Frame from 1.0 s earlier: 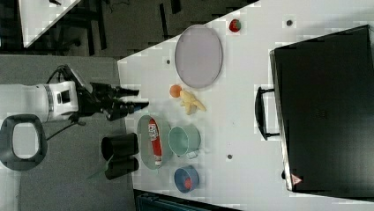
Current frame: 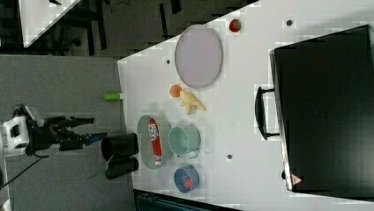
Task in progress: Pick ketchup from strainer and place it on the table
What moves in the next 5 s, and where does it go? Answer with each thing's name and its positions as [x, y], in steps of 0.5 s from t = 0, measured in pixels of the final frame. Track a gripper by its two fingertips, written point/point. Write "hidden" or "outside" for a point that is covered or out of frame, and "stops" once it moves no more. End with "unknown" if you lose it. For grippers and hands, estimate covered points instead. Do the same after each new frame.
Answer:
red ketchup bottle: [155, 140] [155, 140] [155, 140] [155, 140] [155, 140] [155, 140] [154, 140] [156, 133] [165, 119] [174, 104] [186, 101]
black robot gripper: [94, 121]/[108, 135] [102, 139]/[112, 144] [116, 146]/[125, 147] [136, 145]/[144, 145] [152, 144]/[160, 143] [151, 137]/[160, 136] [149, 137]/[159, 136] [151, 131]/[162, 131] [160, 116]/[172, 116] [169, 101]/[182, 102] [181, 98]/[194, 99]

